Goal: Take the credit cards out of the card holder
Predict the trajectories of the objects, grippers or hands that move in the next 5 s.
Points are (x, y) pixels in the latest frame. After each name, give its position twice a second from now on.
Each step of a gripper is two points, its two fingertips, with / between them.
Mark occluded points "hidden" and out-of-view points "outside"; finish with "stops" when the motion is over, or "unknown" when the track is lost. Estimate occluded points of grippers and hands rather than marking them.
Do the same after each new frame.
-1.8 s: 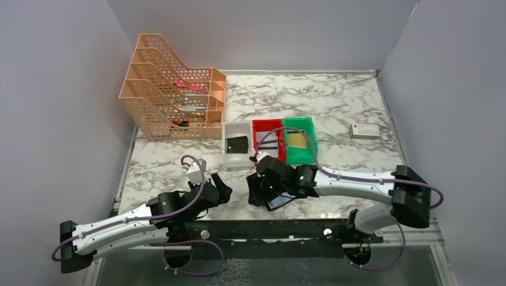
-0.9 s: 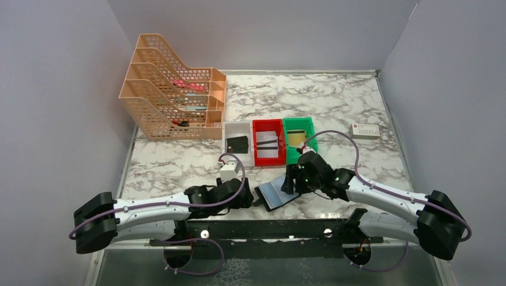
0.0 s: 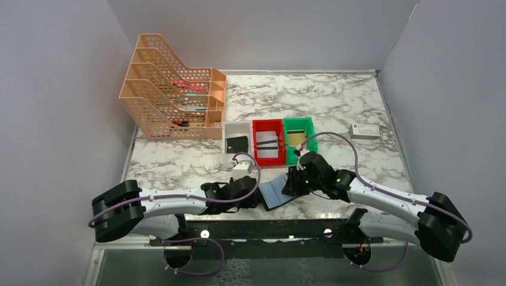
robot's left gripper: (249, 198)/(259, 199) (250, 197)/(259, 198) (242, 191)/(252, 191) (241, 194)/(253, 195) (242, 198)/(254, 199) (242, 200)/(254, 201) (244, 199)/(256, 201) (245, 199)/(256, 200) (241, 194)/(252, 194) (238, 196)/(249, 196) (248, 191)/(259, 192)
robot's right gripper: (282, 192)/(287, 191) (268, 195)/(275, 193) (260, 211)/(267, 207) (276, 188)/(291, 186) (279, 192)/(294, 189) (279, 193)/(292, 190) (274, 194)/(286, 192) (261, 195)/(270, 194) (259, 200)/(268, 198) (263, 196)/(273, 194) (264, 194)/(272, 193)

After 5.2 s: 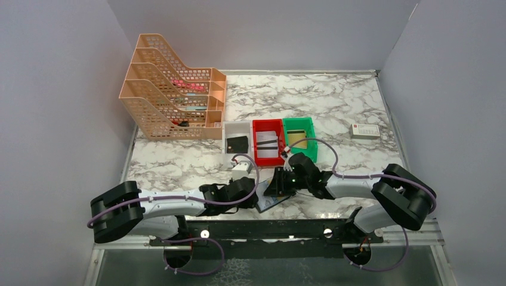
grey credit card: (266, 197) (267, 198) (269, 199) (274, 198) (276, 198) (276, 198) (275, 199) (274, 200) (275, 200) (276, 199) (279, 191)
robot's left gripper: (250, 198)/(258, 199) (253, 199)/(256, 199) (254, 199)/(256, 199) (254, 198)/(257, 199) (254, 196)/(263, 197) (260, 196)/(266, 197) stops
robot's right gripper: (264, 194)/(269, 194) (270, 197)/(270, 197) (277, 195)/(277, 195) (281, 195)/(281, 195) (283, 195)/(283, 195) (281, 196)/(281, 196) (277, 199)/(278, 199) (279, 198)/(279, 198) (282, 197)/(283, 197) (277, 197)/(279, 198) (289, 183)/(289, 183)

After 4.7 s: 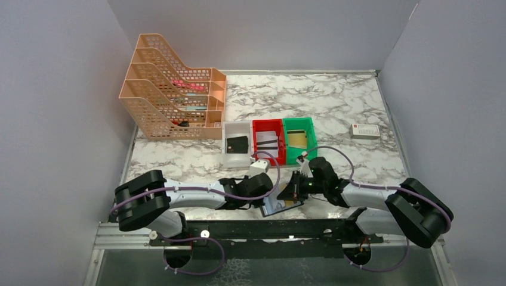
grey credit card: (276, 199) (281, 185) (287, 171) (275, 145) (267, 144) stops
robot's left gripper: (263, 197)/(264, 197) (258, 199)/(259, 199) (237, 177)/(257, 180) (202, 163)/(225, 159) (201, 163)/(224, 161) (201, 163)/(224, 161) (208, 164)/(230, 164) (248, 185)/(265, 190) (265, 191)/(281, 196) stops
robot's right gripper: (278, 197)/(278, 197) (294, 176)/(294, 176) (291, 173)/(291, 173) (280, 149)/(280, 149) (271, 139)/(271, 139) (269, 145)/(270, 139) (278, 140)/(284, 135) (288, 187)/(293, 186) (288, 190)/(292, 189) (290, 186)/(294, 185) (288, 196)/(290, 196)

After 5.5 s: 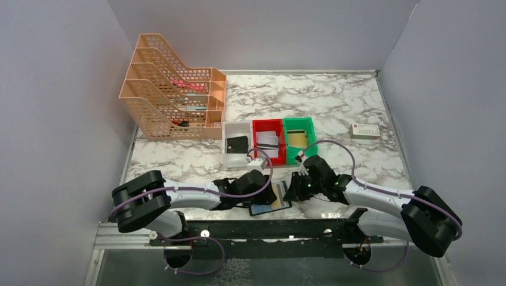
black card holder: (270, 198) (269, 198) (268, 199) (267, 201) (267, 201) (266, 201) (265, 201) (263, 201) (257, 201) stops
robot's left gripper: (267, 196)/(276, 197) (269, 197)/(273, 197) (268, 198)/(269, 198) (267, 198)/(268, 198) (261, 198)/(261, 198) (263, 198)/(270, 198) (265, 198)/(266, 198) (263, 198)/(264, 198) (253, 198)/(253, 198) (255, 197)/(255, 197) (257, 197)/(257, 197)
robot's right gripper: (284, 199)/(285, 199) (283, 200)/(284, 199) (282, 200)/(283, 199) (282, 200)/(283, 200) (282, 200)/(282, 200) (280, 199)/(281, 199) (280, 199)/(280, 199) (279, 199)/(279, 199) (280, 199)/(281, 199) (275, 196)/(278, 196) (265, 194)/(268, 193)

